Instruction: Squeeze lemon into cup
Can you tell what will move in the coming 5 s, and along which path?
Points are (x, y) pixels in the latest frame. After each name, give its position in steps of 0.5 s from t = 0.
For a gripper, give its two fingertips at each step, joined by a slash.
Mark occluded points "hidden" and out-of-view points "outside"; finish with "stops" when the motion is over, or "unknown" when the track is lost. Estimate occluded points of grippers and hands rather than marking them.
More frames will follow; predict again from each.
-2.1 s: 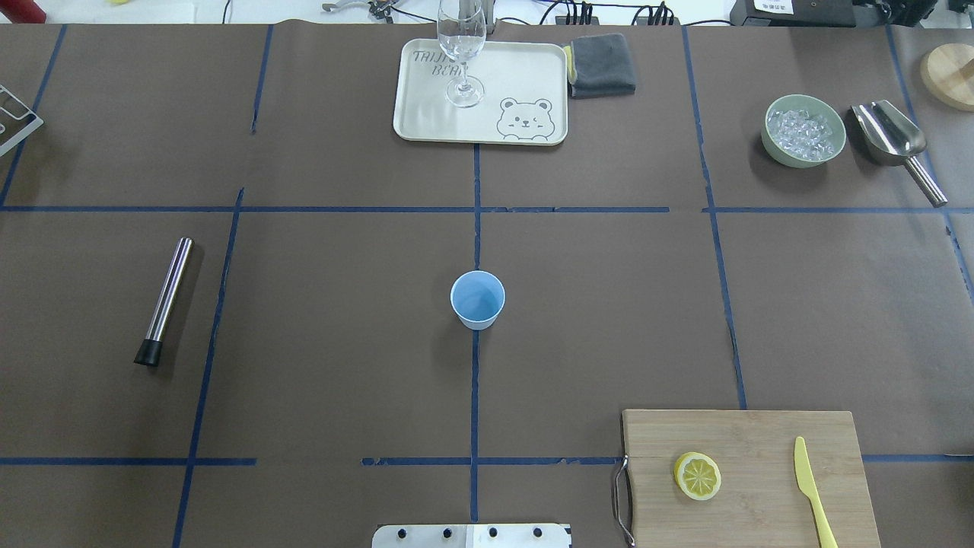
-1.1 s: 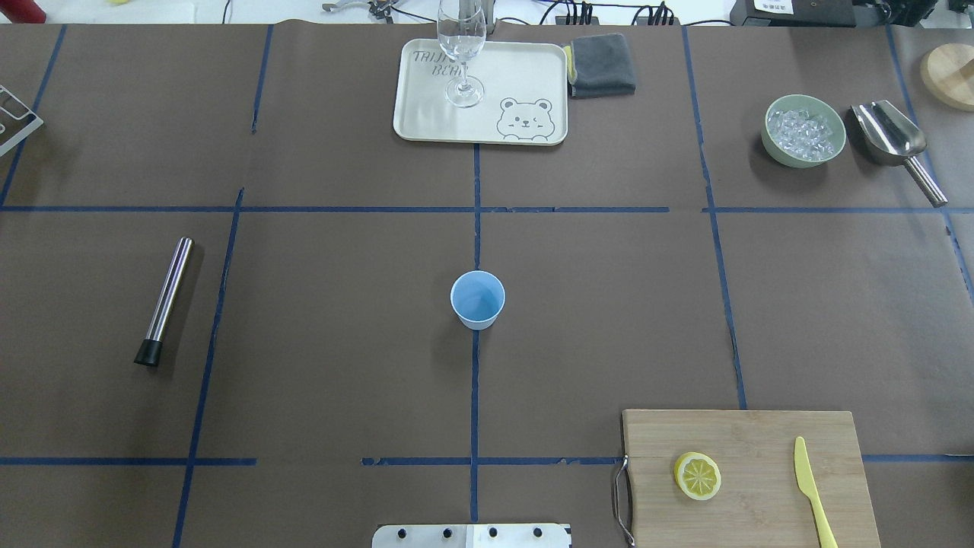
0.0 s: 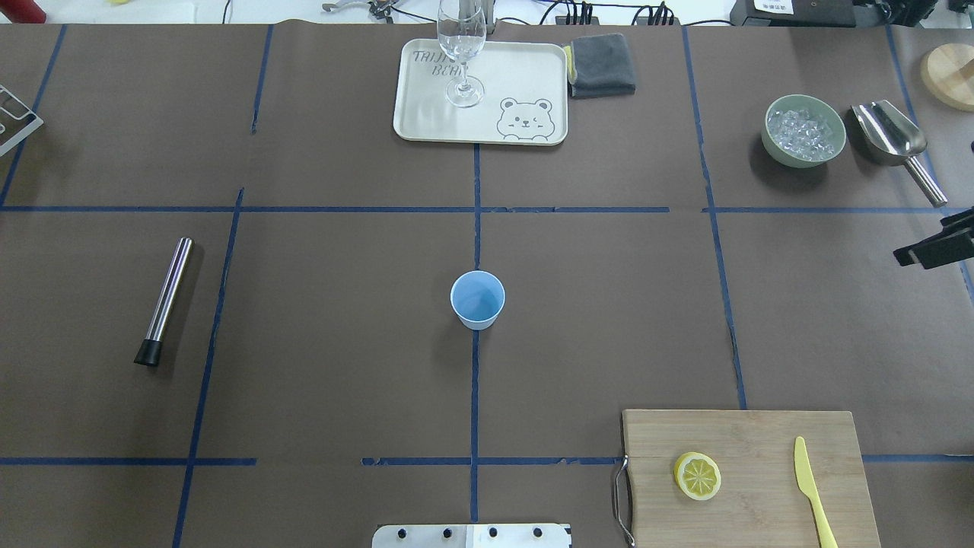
robot's right gripper: (894, 260)/(936, 231) (767, 336)/(820, 318) (701, 411)/(761, 400) (671, 458)/(731, 448) (663, 470)/(722, 459) (663, 474)/(720, 463) (666, 474)/(719, 464) (670, 472)/(712, 464) (670, 470)/(710, 462) (670, 465)/(708, 458) (658, 450)/(687, 445)

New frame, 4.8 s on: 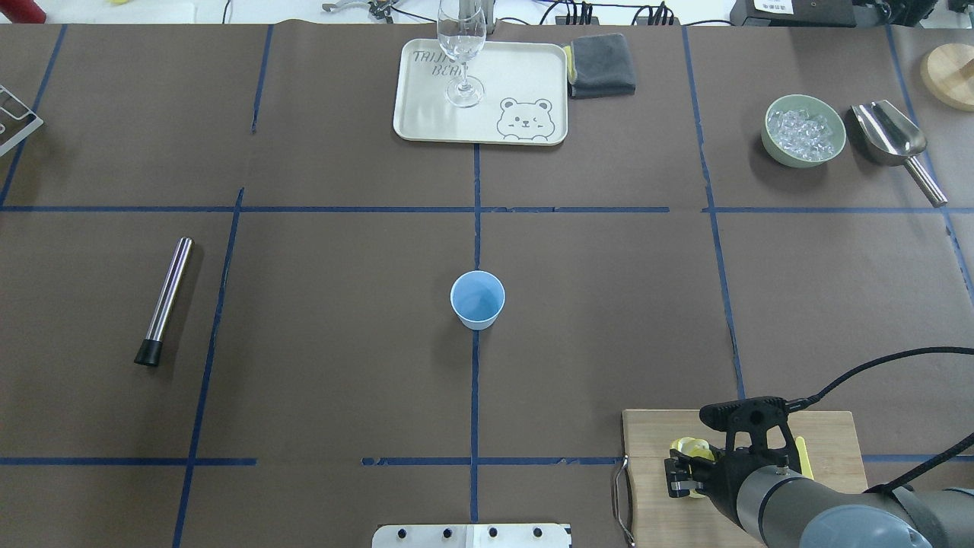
lemon slices: (694, 460) hidden hidden hidden hidden hidden (478, 303) stops
robot's right gripper: (671, 457)/(702, 452) (629, 440)/(659, 436) (557, 384)/(590, 383) (482, 308)/(515, 308) (463, 282)/(493, 281) (465, 291)/(494, 289) (462, 292)/(495, 289) (447, 289)/(510, 283) (497, 233)/(562, 222) (677, 166)/(741, 150) (909, 168)/outside

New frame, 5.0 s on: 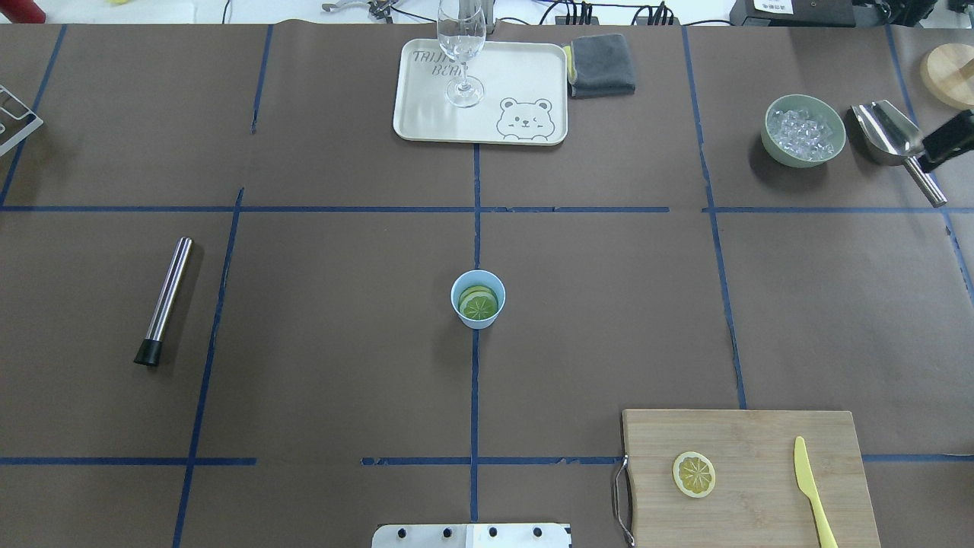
steel muddler with black tip: (166, 301) (166, 301) (166, 301) (166, 301) (166, 301) (166, 301) (168, 303) (171, 301) (218, 273) (315, 214) (396, 199)
robot's left gripper: outside outside (15, 173)/(65, 191) (111, 228)/(164, 237) (143, 248)/(192, 258) (154, 255)/(201, 265) (174, 259)/(203, 266) (185, 259)/(202, 263) (223, 235)/(238, 240) (341, 158)/(354, 166) (423, 118)/(435, 130)
robot's right gripper: (924, 172)/outside outside outside outside outside outside outside outside outside outside outside

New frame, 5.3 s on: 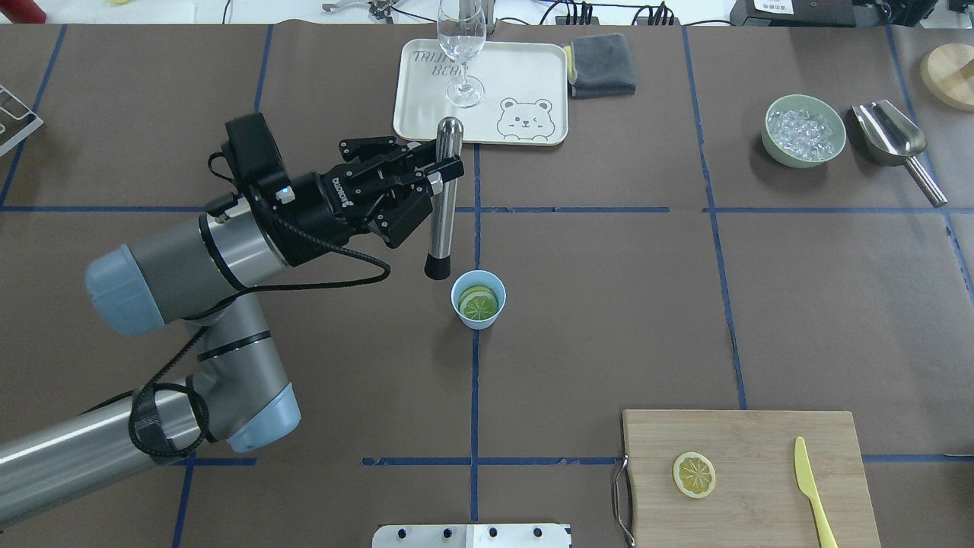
steel muddler with black tip: (443, 199) (462, 225) (476, 239) (478, 258) (483, 265) (495, 255) (516, 214) (489, 194) (391, 196) (258, 217) (197, 247)
robot's left gripper: (452, 145)/(463, 161) (469, 180)/(481, 199) (487, 198)/(498, 216) (488, 219)/(499, 235) (485, 233)/(497, 249) (503, 220)/(515, 236) (534, 165)/(550, 182) (524, 141)/(541, 158) (425, 148)/(439, 163) (284, 174)/(299, 186) (208, 205)/(225, 211)

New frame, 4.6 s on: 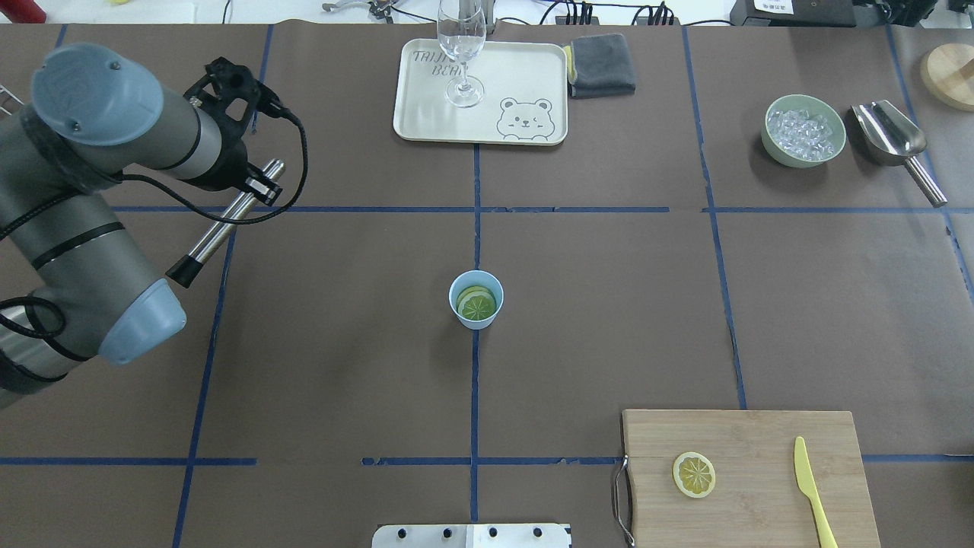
steel muddler with black tip: (227, 224) (188, 254) (160, 276) (148, 284) (154, 291) (161, 297) stops
robot's left gripper: (261, 180)/(276, 190) (196, 212)/(214, 218) (173, 232)/(192, 236) (158, 241)/(176, 244) (160, 248)/(178, 250) (163, 253)/(186, 256) (136, 219)/(192, 240) outside/(36, 187) outside outside outside

